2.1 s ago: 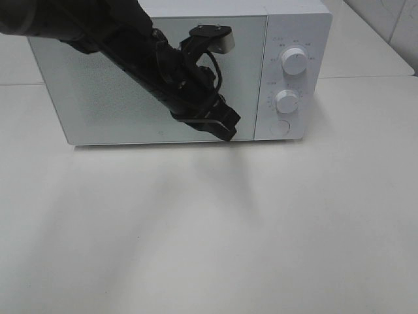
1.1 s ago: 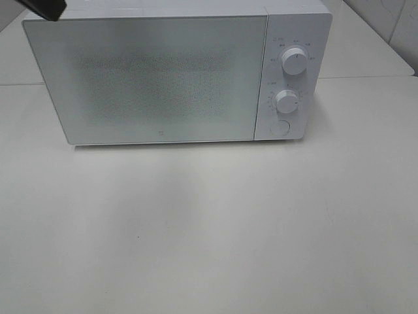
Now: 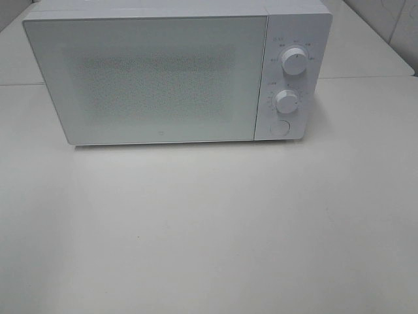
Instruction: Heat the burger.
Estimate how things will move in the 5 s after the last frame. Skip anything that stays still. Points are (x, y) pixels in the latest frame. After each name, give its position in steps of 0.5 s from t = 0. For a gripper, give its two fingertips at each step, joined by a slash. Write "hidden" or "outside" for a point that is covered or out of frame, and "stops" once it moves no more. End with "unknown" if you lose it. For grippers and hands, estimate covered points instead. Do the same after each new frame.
right gripper: outside outside outside outside outside outside (389, 71)/(394, 60) (329, 74)/(342, 67) (301, 93)/(320, 87) (292, 97)/(312, 92) (288, 97)/(307, 93)

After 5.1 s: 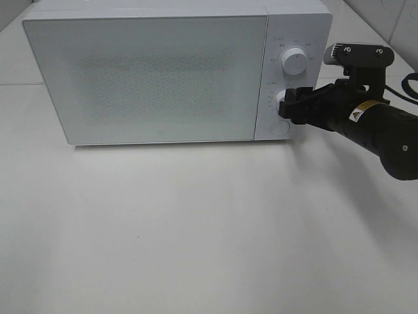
right gripper: (287, 97)/(306, 94) (272, 102)/(292, 100) (275, 101)/(296, 101) (271, 101)/(295, 102) (272, 102)/(297, 102) (276, 102)/(300, 100) (277, 101)/(299, 101) (280, 95)/(295, 108) (288, 91)/(288, 115) (286, 89)/(287, 116) (272, 87)/(281, 118)

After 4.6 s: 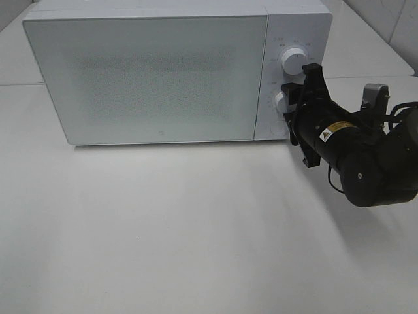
right gripper: (286, 88)/(287, 116) (268, 87)/(279, 119) (229, 107)/(246, 126) (264, 143)/(279, 138) (333, 153)/(358, 159) (374, 156)/(413, 164) outside outside outside outside outside

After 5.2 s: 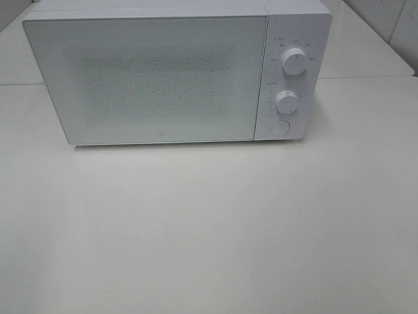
right gripper: outside outside outside outside outside outside outside (294, 122)/(300, 118) (284, 129)/(290, 125) (280, 134)/(285, 135) (281, 129)/(285, 133)

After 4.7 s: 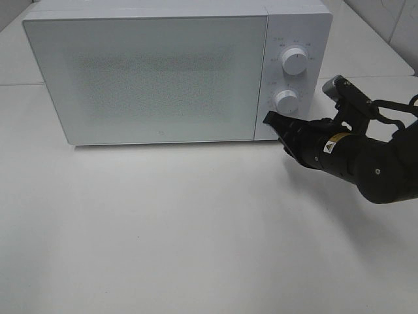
white microwave door: (150, 80) (150, 80) (150, 80) (150, 80) (150, 80) (150, 82) (144, 99) (119, 130) (95, 148) stops
right gripper: (281, 134)/(285, 138) (281, 126)/(285, 130) (281, 120)/(285, 124) (279, 124)/(283, 128) (277, 126)/(281, 130) (272, 127)/(276, 131) (272, 126)/(276, 130) (274, 126)/(278, 130) (284, 123)/(288, 127) (294, 143)/(302, 147) (304, 163)/(317, 167)

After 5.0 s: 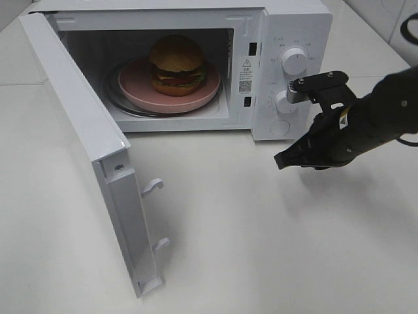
right gripper: (304, 163)/(317, 167) (338, 147)/(347, 152) (366, 134)/(371, 140) outside outside outside outside outside outside outside outside

